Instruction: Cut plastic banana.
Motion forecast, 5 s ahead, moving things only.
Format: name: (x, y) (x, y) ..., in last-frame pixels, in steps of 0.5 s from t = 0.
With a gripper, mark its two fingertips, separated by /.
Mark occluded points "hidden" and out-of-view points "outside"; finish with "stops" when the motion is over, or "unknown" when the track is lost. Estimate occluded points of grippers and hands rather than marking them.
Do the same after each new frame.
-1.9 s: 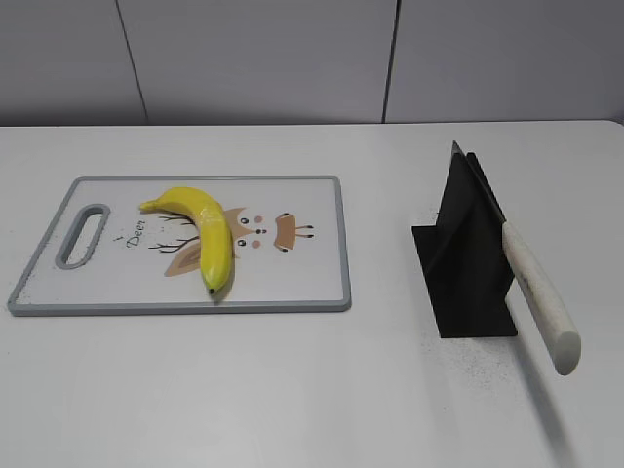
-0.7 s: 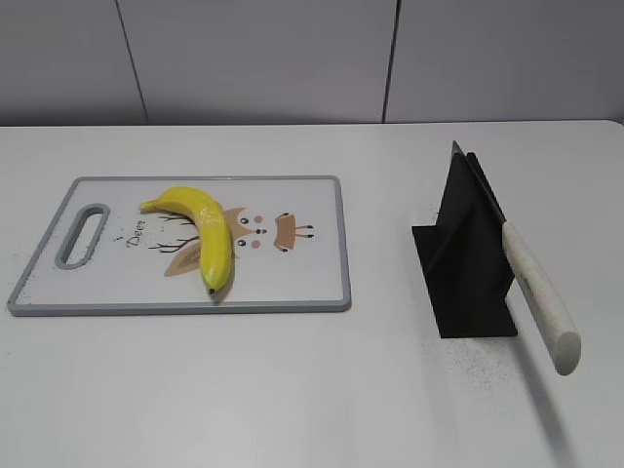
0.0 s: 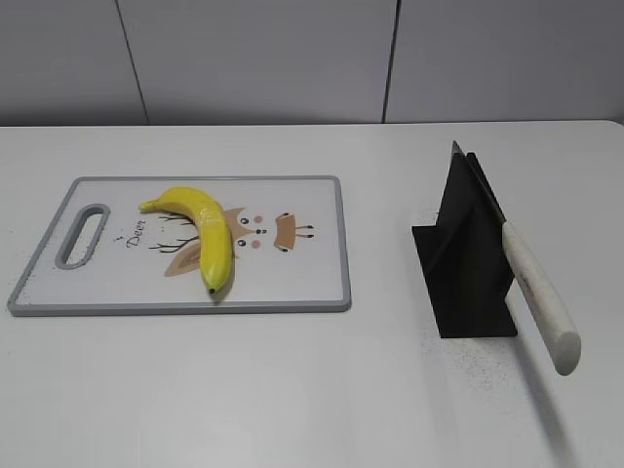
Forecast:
knife with white handle: (509, 248) (509, 248) (509, 248) (509, 248) (509, 248) (511, 249) (512, 250) (525, 198) (528, 85) (468, 31) (333, 56)
robot's right gripper: outside outside outside outside (531, 300)/(605, 294) (508, 329)/(567, 326) (522, 335)/(543, 335) (541, 297)/(564, 299) (582, 190)/(605, 188) (503, 92)/(517, 82) (426, 91)/(428, 79)

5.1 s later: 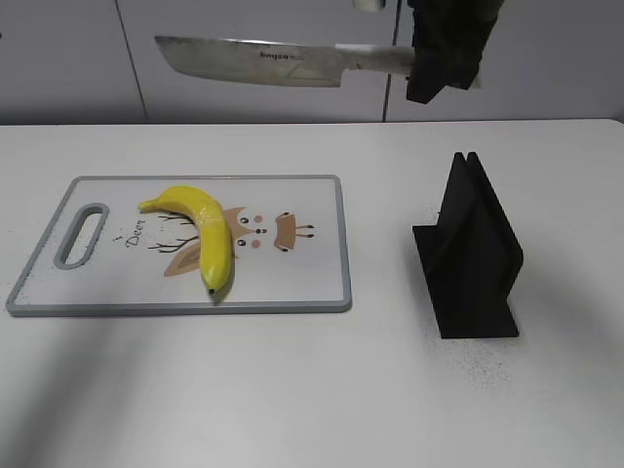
knife with white handle: (297, 64) (243, 103) (234, 111) (225, 118) (224, 123) (229, 152) (235, 183) (234, 177) (224, 148) (214, 116) (288, 44)
robot's left gripper: outside (83, 45)/(86, 95) (137, 110)/(136, 150) (141, 120)/(141, 142) (143, 132)/(143, 135) (149, 148)/(149, 149) (170, 221)/(170, 222) (166, 202)/(166, 203) (145, 142)/(145, 144) (146, 91)/(160, 144) outside/(45, 15)
robot's right gripper: (415, 98)/(416, 85) (358, 122)/(355, 110) (325, 140)/(322, 129) (333, 138)/(331, 127) (332, 145)/(330, 134) (329, 142)/(327, 131) (327, 221)/(326, 211) (323, 196)/(322, 186) (321, 129)/(319, 117) (314, 124)/(314, 113) (342, 86)/(346, 76)

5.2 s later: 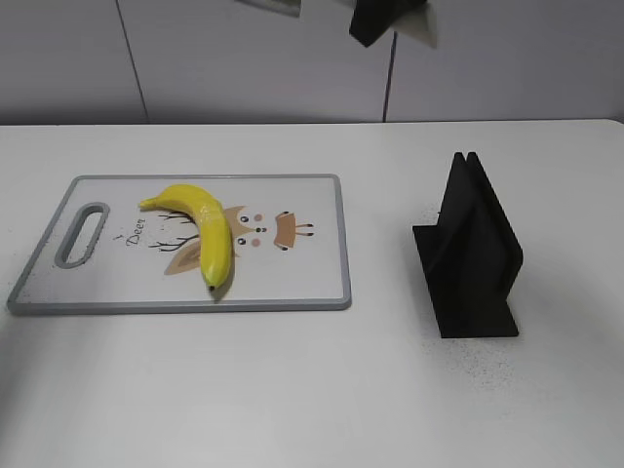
knife with white handle: (336, 6) (417, 7) (438, 68) (473, 126) (509, 175) (539, 187) (529, 175) (514, 184) (510, 201) (505, 218) (502, 223)
robot's right gripper: (361, 39)/(370, 30) (377, 9)/(393, 7) (448, 113)/(467, 111) (486, 205)/(505, 203) (526, 240)/(547, 240) (558, 253)/(581, 254) (529, 241)/(550, 243) (521, 246)/(541, 246) (514, 263)/(534, 263) (517, 281)/(537, 282) (468, 255)/(545, 254)

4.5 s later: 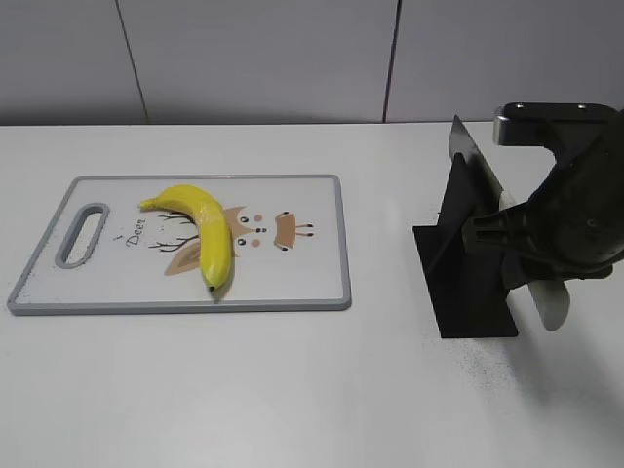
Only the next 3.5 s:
robot's right gripper: (517, 281)/(537, 281) (467, 251)/(545, 251) (547, 166)/outside outside outside outside stops

